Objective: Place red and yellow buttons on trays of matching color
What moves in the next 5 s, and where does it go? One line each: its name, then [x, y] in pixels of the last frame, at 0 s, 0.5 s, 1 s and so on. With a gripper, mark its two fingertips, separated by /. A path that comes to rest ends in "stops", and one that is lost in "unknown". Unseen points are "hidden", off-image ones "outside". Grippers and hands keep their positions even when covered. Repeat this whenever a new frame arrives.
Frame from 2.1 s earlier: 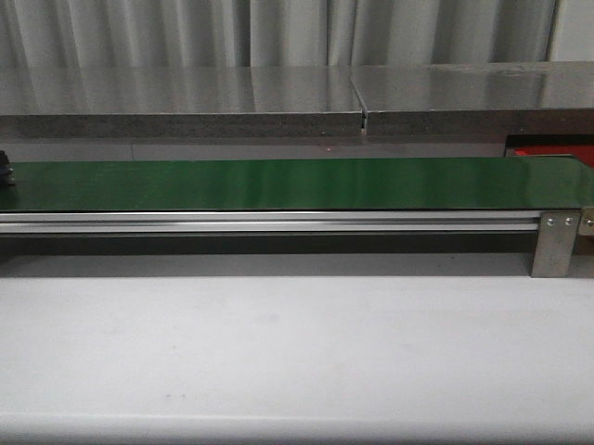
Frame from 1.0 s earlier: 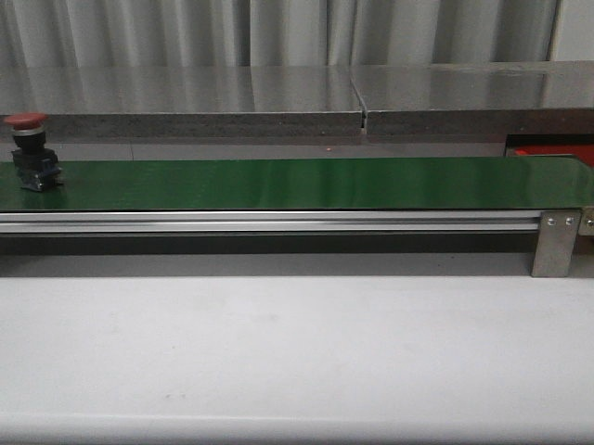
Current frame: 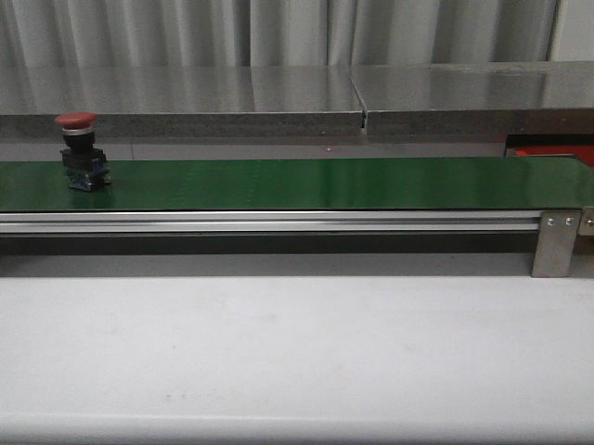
red push button: [83, 151] [106, 151] [129, 151] [152, 150] [175, 150] [200, 150] [223, 150] [248, 150] [271, 150] [294, 150] [320, 149]
yellow push button: hidden hidden hidden hidden hidden [2, 169] [8, 157] [26, 155] [46, 153] [70, 152] [94, 152]
robot's right gripper: outside outside outside outside outside outside outside outside outside outside [442, 69]/[496, 75]

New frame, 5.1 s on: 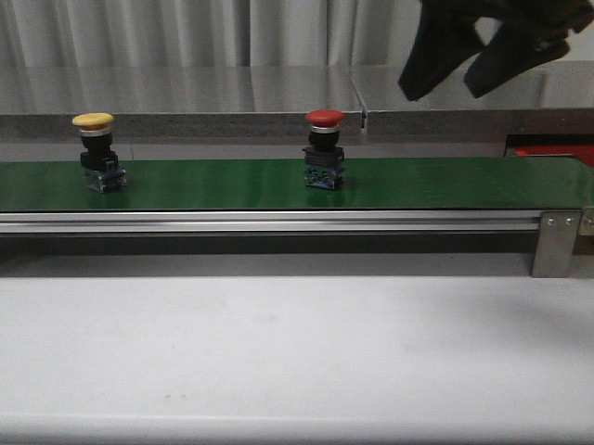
red push button: [325, 149] [348, 144] [372, 139] [463, 84] hidden hidden hidden hidden hidden hidden hidden
yellow push button: [98, 152] [124, 152] [151, 152] [175, 151] [199, 151] [225, 151] [249, 151] [271, 151] [296, 150] [323, 150] [352, 150]
robot's right gripper: [410, 80]/[462, 85] [344, 107]/[390, 110] [342, 137]/[376, 137] [434, 70]/[460, 73] outside outside outside outside outside outside [509, 68]/[558, 79]

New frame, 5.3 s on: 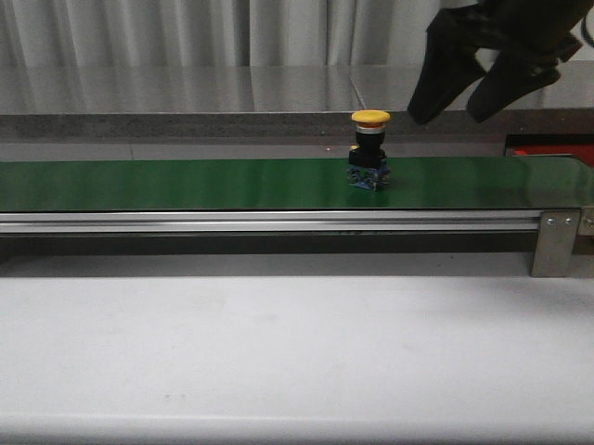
robot's right gripper: [423, 104]/[470, 109] [369, 117]/[411, 118] [383, 128]/[406, 128] [572, 22]/outside outside outside outside outside outside outside outside

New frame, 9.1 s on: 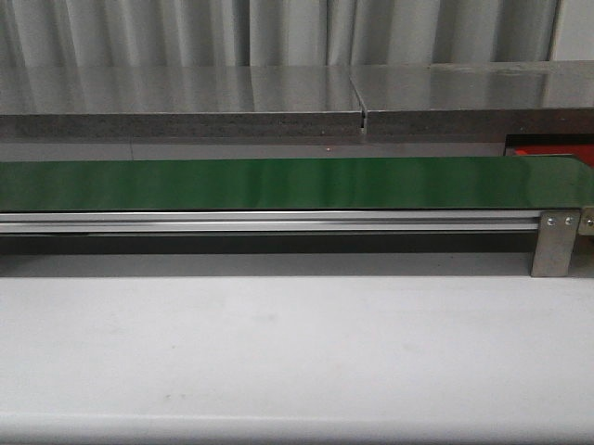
yellow push button: hidden hidden hidden hidden hidden [4, 168] [9, 162] [26, 157] [47, 157] [72, 157] [101, 156]

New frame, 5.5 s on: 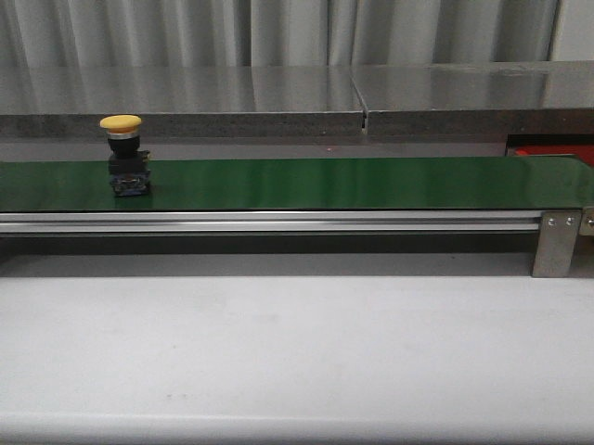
yellow push button: [126, 156] [153, 156] [180, 156] [206, 155] [231, 155] [257, 155] [283, 155] [310, 155] [335, 154] [360, 154] [387, 154]
red push button: hidden hidden hidden hidden hidden [23, 157] [47, 156] [71, 156] [95, 155] [120, 155] [146, 155]
robot's right gripper: outside outside outside outside outside outside outside outside [496, 23]/[552, 41] [382, 97]/[430, 103] [359, 128]/[402, 130]

